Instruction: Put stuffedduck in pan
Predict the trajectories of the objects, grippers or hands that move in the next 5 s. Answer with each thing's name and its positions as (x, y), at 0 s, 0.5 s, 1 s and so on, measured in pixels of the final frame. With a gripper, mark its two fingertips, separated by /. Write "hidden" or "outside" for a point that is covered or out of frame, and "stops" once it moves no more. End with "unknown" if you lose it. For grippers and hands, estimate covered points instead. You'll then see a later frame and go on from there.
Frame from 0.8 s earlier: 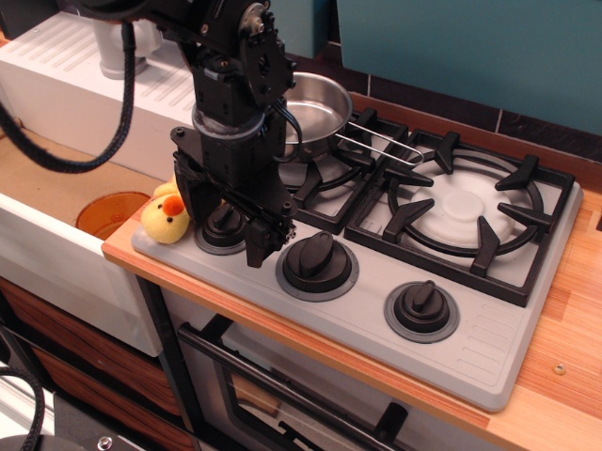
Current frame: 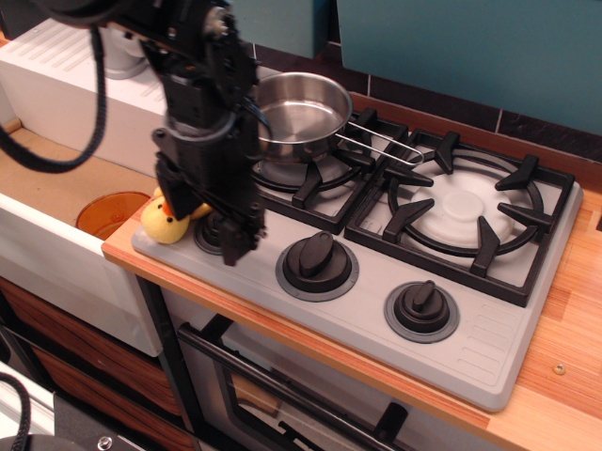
yellow stuffed duck: (184, 204) (173, 195) (178, 200) (182, 204) (176, 200) (182, 198) (184, 198) (196, 160) (222, 104) (245, 93) (258, 104)
black robot gripper: (177, 215)/(230, 261) (137, 199)/(184, 247) (129, 169)/(174, 217) (139, 161)/(182, 207) (133, 190)/(177, 232) (144, 208)/(177, 238) (145, 210)/(173, 237) (154, 170)/(182, 197) (181, 110)/(208, 137) (203, 93)/(235, 122) (214, 96)/(255, 130)

